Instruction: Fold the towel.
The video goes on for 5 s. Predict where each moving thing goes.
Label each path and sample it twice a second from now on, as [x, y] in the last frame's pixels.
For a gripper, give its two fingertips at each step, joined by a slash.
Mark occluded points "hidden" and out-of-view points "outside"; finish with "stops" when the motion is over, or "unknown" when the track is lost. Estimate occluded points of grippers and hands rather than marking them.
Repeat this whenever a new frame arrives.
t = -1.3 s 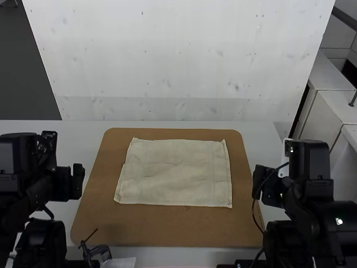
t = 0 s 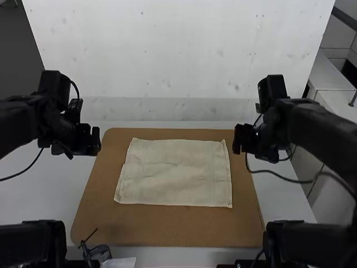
beige towel: [176, 173] [176, 173] [176, 173] [176, 173] [176, 173] [176, 173] [176, 172] [177, 153] [178, 155] [178, 164] [178, 168]
left gripper: [99, 146]/[86, 146] [107, 145]/[94, 144] [115, 144]/[102, 143] [123, 143]/[110, 141] [129, 143]/[117, 141] [133, 142]/[126, 141] [133, 140]/[131, 139] [132, 118]/[130, 118] [129, 129]/[127, 129] [127, 149]/[124, 149] [127, 156]/[125, 155]
right gripper: [235, 150]/[247, 150] [230, 148]/[238, 148] [225, 147]/[230, 147] [221, 147]/[224, 146] [221, 147]/[224, 146] [221, 147]/[224, 146] [221, 145]/[224, 144] [220, 119]/[224, 119] [223, 128]/[226, 128] [226, 146]/[229, 146] [227, 155]/[230, 155]

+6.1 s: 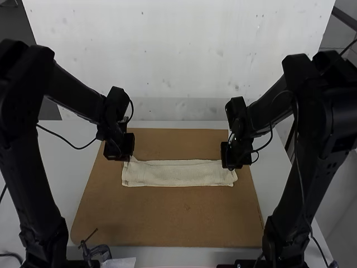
beige towel: [178, 173] [178, 172] [178, 172] [179, 172] [179, 172] [180, 172] [182, 172] [206, 169] [217, 167] [208, 165] [199, 163]
left gripper: [129, 161]/[127, 161] [130, 160]/[127, 159] [130, 158]/[128, 157] [130, 154]/[126, 154] [131, 143]/[120, 143] [130, 140]/[114, 141] [127, 140]/[112, 142] [125, 141]/[110, 143] [124, 142]/[108, 144] [121, 144]/[106, 145] [119, 146]/[103, 148]
right gripper: [228, 169]/[231, 169] [228, 167]/[232, 168] [228, 166]/[232, 167] [227, 165]/[233, 166] [223, 166]/[237, 169] [223, 171]/[238, 175] [230, 172]/[238, 173] [255, 168]/[259, 168] [249, 160]/[254, 160] [214, 157]/[219, 157] [187, 155]/[191, 154]

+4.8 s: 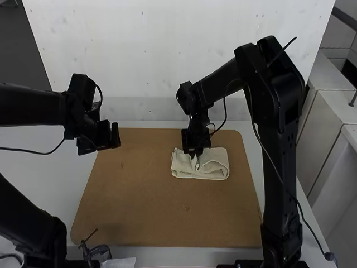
left gripper: [119, 145]/[104, 147] [119, 146]/[104, 148] [121, 146]/[106, 148] [123, 148]/[107, 149] [122, 148]/[107, 150] [122, 148]/[107, 150] [122, 147]/[107, 149] [116, 142]/[101, 144] [102, 130]/[85, 132] [88, 117]/[70, 121] [81, 124]/[61, 130]
right gripper: [192, 158]/[197, 157] [180, 155]/[187, 154] [177, 143]/[187, 143] [177, 130]/[187, 132] [174, 149]/[181, 149] [170, 159]/[175, 159] [167, 143]/[180, 143] [183, 123]/[206, 126] [218, 137]/[236, 140] [253, 151]/[267, 154] [251, 156]/[267, 159]

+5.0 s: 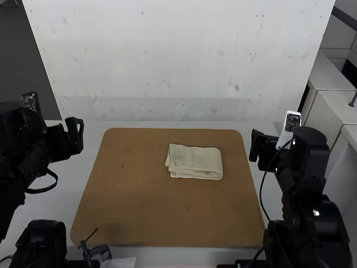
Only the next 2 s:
left gripper: [81, 124]/[61, 130] [80, 144]/[64, 148] [80, 162]/[66, 164] [83, 168]/[68, 171] [85, 170]/[70, 172]
right gripper: [251, 156]/[267, 159] [252, 160]/[267, 163] [252, 166]/[266, 168] [251, 177]/[262, 179] [251, 179]/[263, 181]

